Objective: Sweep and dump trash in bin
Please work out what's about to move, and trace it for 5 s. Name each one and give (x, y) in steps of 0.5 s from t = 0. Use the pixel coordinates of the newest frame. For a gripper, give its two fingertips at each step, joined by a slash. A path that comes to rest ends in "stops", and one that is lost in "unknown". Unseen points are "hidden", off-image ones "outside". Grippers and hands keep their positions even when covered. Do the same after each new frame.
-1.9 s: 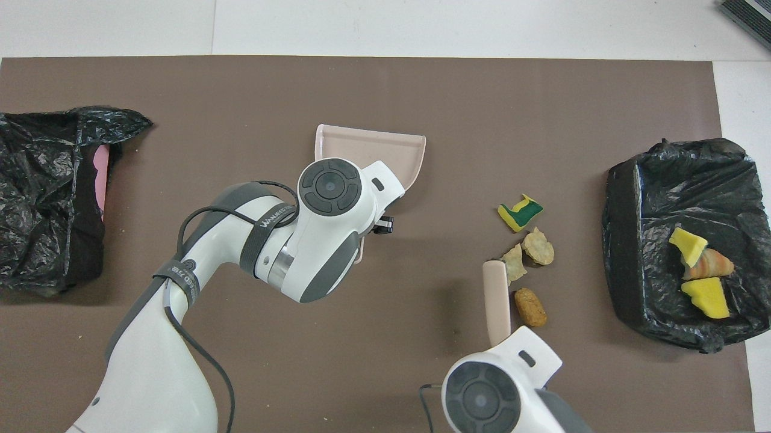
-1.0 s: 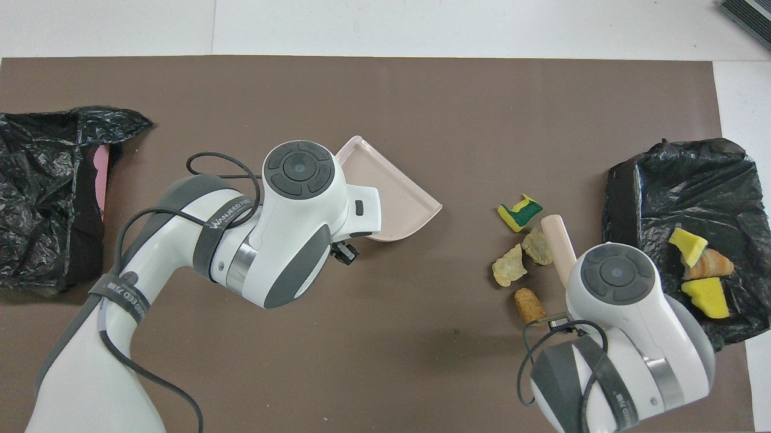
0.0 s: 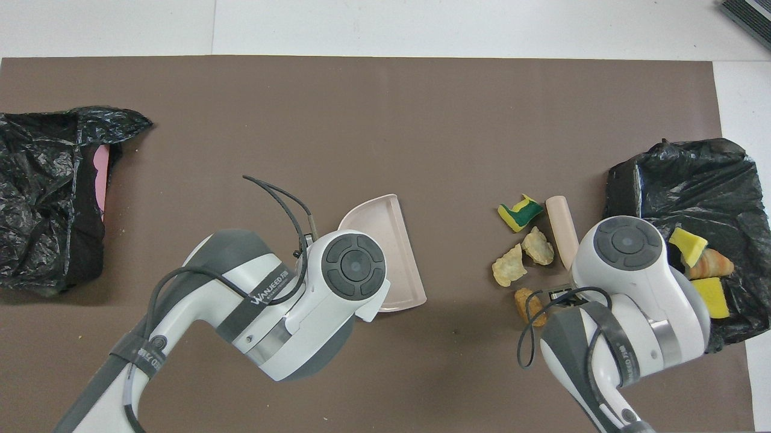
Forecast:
pale pink dustpan: (369, 257) (370, 259) (374, 262) (375, 263) (377, 268) (379, 276) stops
beige hand brush: (573, 261) (528, 268) (462, 284) (467, 282) (542, 305) (576, 339) (537, 339) (475, 318) (478, 301) (481, 288) (447, 290)
green and yellow sponge scrap: (519, 213) (483, 220) (416, 231) (392, 234) (395, 238) (400, 246) (401, 251) (401, 251) (389, 253) stops
pale yellow food scrap: (508, 266) (491, 274) (460, 288) (454, 290) (453, 290) (453, 290) (443, 287) (427, 283) (407, 283) (404, 283) (400, 283)
tan bread scrap: (537, 248) (502, 249) (435, 259) (412, 266) (412, 272) (412, 282) (409, 288) (403, 291) hidden hidden hidden
brown nugget: (530, 307) (530, 307) hidden (530, 307) (530, 307) (530, 307) (500, 294) (451, 272) (438, 268) (437, 268) (416, 273)
robot's left gripper: (312, 283)/(308, 267) (313, 284)/(309, 268) (315, 288)/(311, 273) (315, 288)/(312, 273) (317, 290)/(314, 275) (320, 300)/(317, 284) stops
robot's right gripper: (589, 298)/(576, 300) (542, 303)/(529, 305) (471, 321)/(460, 323) (450, 323)/(438, 323) (575, 353)/(560, 353) (594, 401)/(579, 398) (547, 388)/(533, 386) (482, 360)/(470, 360) (483, 348)/(470, 350) (514, 321)/(502, 326) (455, 331)/(443, 334)

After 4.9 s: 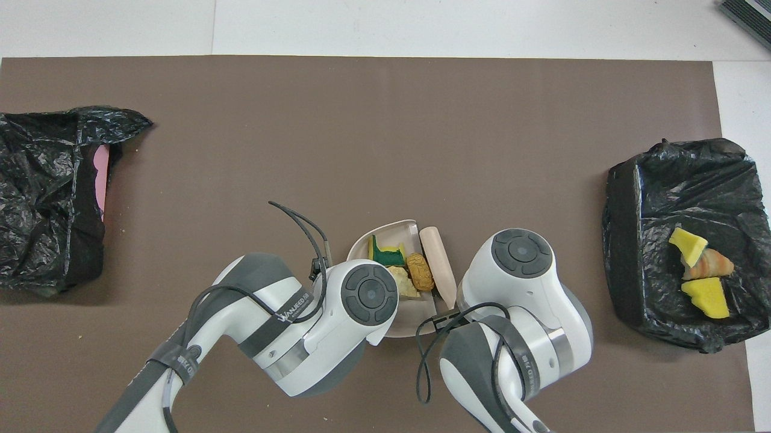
pale pink dustpan: (379, 281) (377, 280) (358, 261) (291, 234) (156, 200) (38, 175) (0, 190) hidden hidden hidden hidden
beige hand brush: (451, 290) (435, 289) (480, 305) (457, 330) (433, 349) (412, 364) (405, 364) stops
green and yellow sponge scrap: (387, 254) (378, 255) (356, 235) (293, 209) (152, 176) (36, 149) hidden hidden hidden hidden hidden
pale yellow food scrap: (402, 283) (391, 285) (362, 267) (299, 242) (164, 212) (53, 186) hidden hidden hidden (2, 268) (4, 268)
tan bread scrap: hidden hidden hidden (276, 257) (139, 230) (27, 207) hidden hidden hidden hidden hidden
brown nugget: (419, 272) (406, 277) (384, 257) (322, 229) (186, 195) (62, 171) (0, 188) hidden (6, 213) (9, 216) (8, 220)
robot's left gripper: (320, 304)/(317, 288) (317, 302)/(314, 286) (295, 280)/(293, 265) (238, 254)/(235, 238) (83, 235)/(76, 218) outside outside outside outside outside outside
robot's right gripper: (465, 328)/(454, 332) (453, 330)/(441, 333) (492, 352)/(478, 351) (453, 385)/(439, 384) (428, 409)/(415, 409) (420, 411)/(407, 411) (414, 411)/(401, 411) (418, 403)/(390, 403) (446, 353)/(398, 351) (506, 310)/(454, 303) (560, 288)/(504, 280)

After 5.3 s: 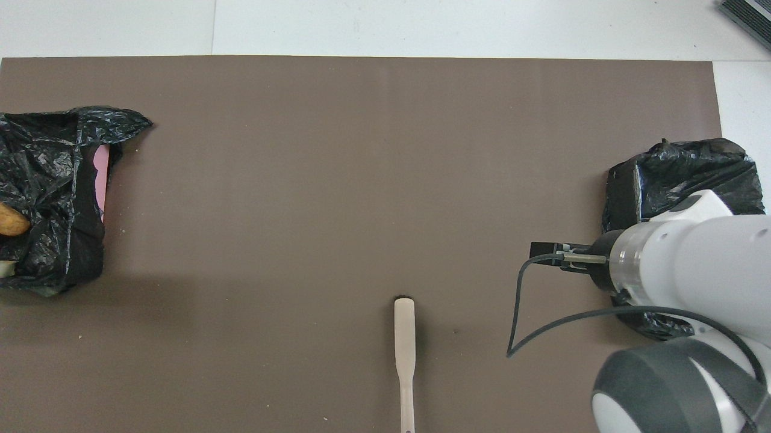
pale pink dustpan: hidden hidden hidden (122, 184) (232, 185) (322, 181) (381, 173) (388, 172) (396, 174) (399, 181) (401, 186)
robot's left gripper: outside outside outside (42, 234)/(29, 218) (188, 251)/(171, 242) (313, 258)/(296, 254) (379, 241)/(362, 240) (390, 229)/(375, 228) (401, 229)/(386, 228) (408, 235)/(392, 234) (412, 236)/(388, 236)
robot's right gripper: (600, 261)/(540, 253) (690, 218)/(625, 209) (729, 188)/(662, 182) (737, 197)/(670, 190) (732, 205)/(665, 200) (743, 205)/(675, 199) outside/(704, 212) outside/(705, 213) outside/(703, 213) stops

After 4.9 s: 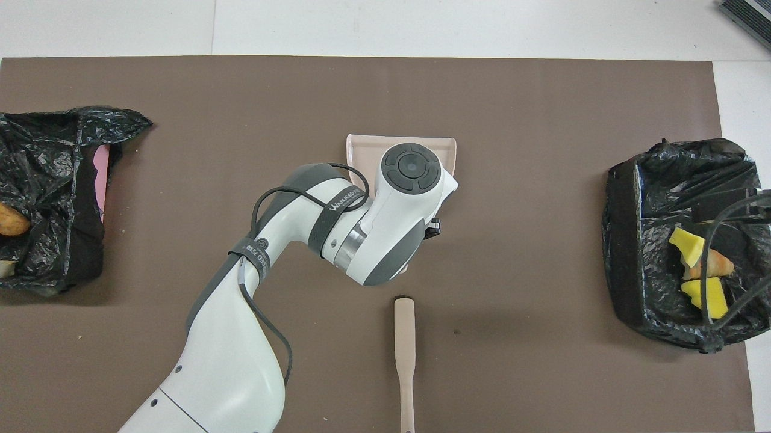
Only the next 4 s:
robot's left gripper: (409, 236)/(390, 236) (422, 232)/(378, 231) (377, 206)/(325, 208) (248, 201)/(182, 199) (96, 221)/(22, 214) (27, 233)/outside (26, 233)/outside (25, 234)/outside (31, 234)/outside

